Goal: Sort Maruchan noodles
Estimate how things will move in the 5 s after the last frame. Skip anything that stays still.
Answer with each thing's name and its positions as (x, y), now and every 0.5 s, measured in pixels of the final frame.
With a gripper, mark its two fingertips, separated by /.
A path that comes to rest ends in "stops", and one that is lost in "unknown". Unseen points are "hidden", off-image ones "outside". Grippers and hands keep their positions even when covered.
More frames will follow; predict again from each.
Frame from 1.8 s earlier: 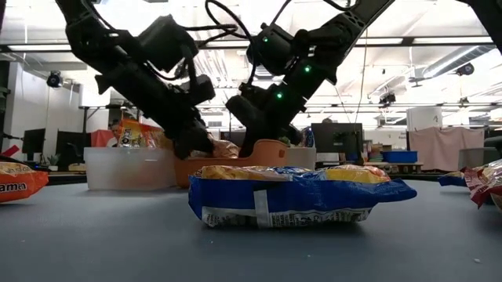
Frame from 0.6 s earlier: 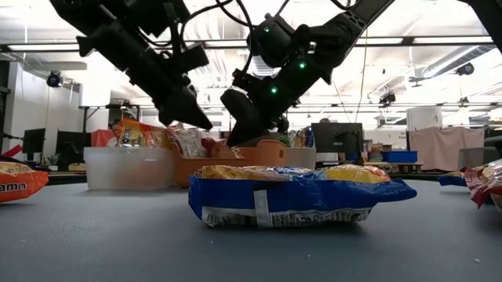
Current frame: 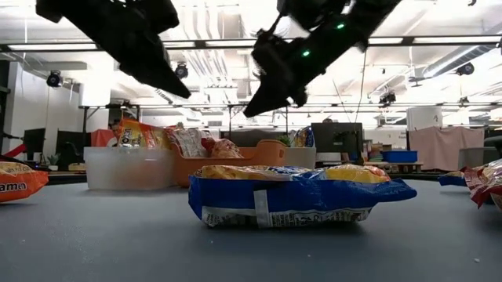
orange chicken ramen packet: (4, 182) (4, 182) (4, 182) (4, 182) (4, 182) (4, 182) (6, 186) (56, 168) (55, 164) (118, 157) (124, 152)
robot's left gripper: (189, 97)/(189, 97) (135, 101)/(135, 101) outside outside outside (16, 162)/outside (16, 178)/(7, 176) (104, 134)/(104, 134) (108, 126)/(108, 126) (160, 105)/(160, 105) (165, 96)/(165, 96)
robot's right gripper: (245, 115)/(245, 115) (287, 103)/(287, 103) (316, 90)/(316, 90) (315, 101)/(315, 101) (310, 92)/(310, 92) (308, 88)/(308, 88) (310, 91)/(310, 91) (310, 91)/(310, 91) (310, 91)/(310, 91) (298, 92)/(298, 92) (228, 108)/(230, 117)

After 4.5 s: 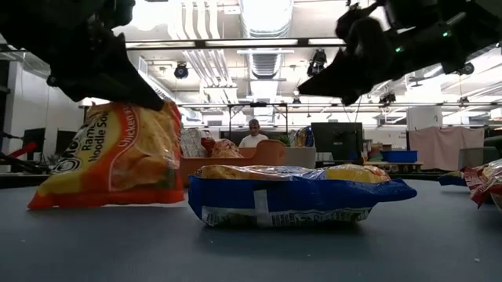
orange chicken ramen packet: (118, 157) (124, 152) (130, 147) (136, 144) (147, 135) (174, 91) (194, 77) (211, 74) (211, 74) (208, 70) (166, 81)
robot's left gripper: (160, 105)/(160, 105) (165, 96)/(165, 96) (167, 93)/(167, 93) (168, 90)/(168, 90) (164, 61)/(166, 57) (149, 20)/(149, 12) (163, 25)/(164, 12) (182, 48)/(184, 32) (200, 62)/(204, 51) (201, 58)/(204, 53) (168, 59)/(169, 58)
robot's right gripper: (298, 92)/(298, 92) (228, 108)/(230, 117) (169, 105)/(178, 132) (141, 132)/(149, 146) (146, 131)/(152, 141) (172, 86)/(176, 92) (207, 76)/(208, 82) (210, 72)/(211, 78) (210, 71)/(211, 78) (211, 65)/(213, 79) (248, 34)/(247, 53)

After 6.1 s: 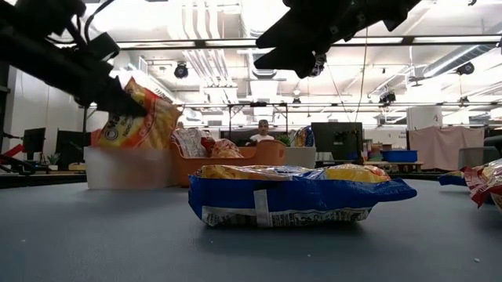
orange chicken ramen packet: (140, 125) (141, 145) (137, 148) (134, 150) stops
blue soy sauce ramen packet: (292, 196) (292, 196) (292, 196) (292, 196) (292, 196) (292, 196) (292, 196) (292, 196) (292, 196) (283, 194) (278, 192)
robot's left gripper: (143, 114)/(145, 114) (140, 115)/(145, 116) (136, 95)/(138, 93) (127, 123)/(125, 121) (130, 114)/(133, 116) (164, 74)/(166, 70) (190, 52)/(190, 48) (201, 58)/(193, 51) (208, 60)/(198, 47) (210, 61)/(203, 50) (213, 58)/(207, 47)
robot's right gripper: (257, 47)/(255, 65) (256, 46)/(255, 65) (259, 52)/(258, 70) (266, 64)/(264, 82) (266, 64)/(264, 83) (271, 55)/(272, 81) (363, 52)/(369, 87) (447, 17)/(462, 68) (350, 53)/(347, 97) (275, 163)/(276, 164) (243, 142)/(243, 142)

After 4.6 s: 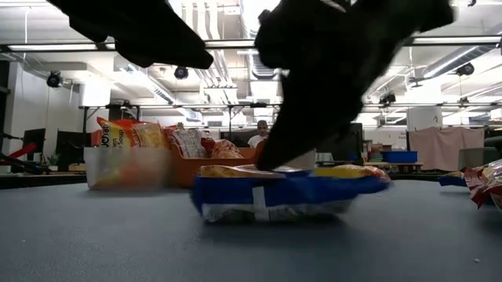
blue soy sauce ramen packet: (281, 193) (278, 191) (275, 189) (270, 188) (261, 188) (253, 187) (253, 187) (251, 185) (245, 177) (244, 173) (243, 170)
robot's left gripper: (210, 61)/(203, 50) (216, 61)/(210, 51) (256, 115)/(257, 113) (267, 157)/(267, 153) (208, 184)/(204, 186) (197, 163)/(192, 165) (211, 172)/(209, 177) (203, 178)/(201, 183) (198, 181)/(196, 187) (195, 185)/(192, 191) (195, 185)/(193, 191)
robot's right gripper: (263, 167)/(263, 167) (248, 136)/(248, 136) (286, 166)/(287, 166) (285, 171)/(285, 171) (302, 185)/(303, 185) (327, 168)/(327, 168) (329, 163)/(333, 168) (279, 134)/(301, 158) (266, 129)/(291, 162) (263, 138)/(287, 173) (243, 132)/(263, 168)

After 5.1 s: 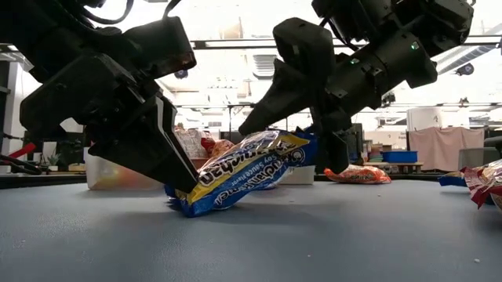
blue soy sauce ramen packet: (242, 170) (244, 167) (246, 167) (246, 142) (235, 85) (218, 57) (220, 58) (237, 71) (276, 107) (293, 136) (295, 151)
robot's left gripper: (195, 184)/(193, 190) (196, 182)/(194, 188) (184, 154)/(181, 160) (196, 58)/(194, 59) (186, 0)/(189, 5) (180, 1)/(184, 8) (162, 22)/(165, 31) (149, 24)/(152, 32) stops
robot's right gripper: (243, 134)/(262, 167) (249, 145)/(259, 162) (256, 146)/(264, 160) (255, 126)/(262, 141) (251, 70)/(256, 87) (227, 37)/(236, 45) (220, 38)/(230, 43) (240, 58)/(248, 63) (286, 102)/(295, 105) (289, 120)/(298, 121) (287, 137)/(299, 137)

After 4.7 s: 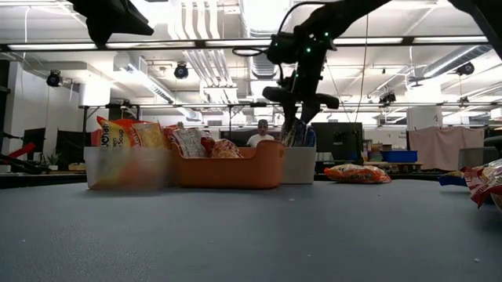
red ramen packet: (498, 185) (498, 185) (498, 185) (498, 185) (498, 185) (498, 185) (498, 185) (449, 189) (420, 186) (420, 186) (353, 184)
robot's right gripper: (288, 129)/(298, 130) (286, 136)/(300, 137) (279, 112)/(293, 114) (300, 91)/(314, 99) (422, 89)/(432, 90) outside outside (450, 166)/(450, 166) (397, 99)/(397, 99) outside (410, 138)/(409, 138)

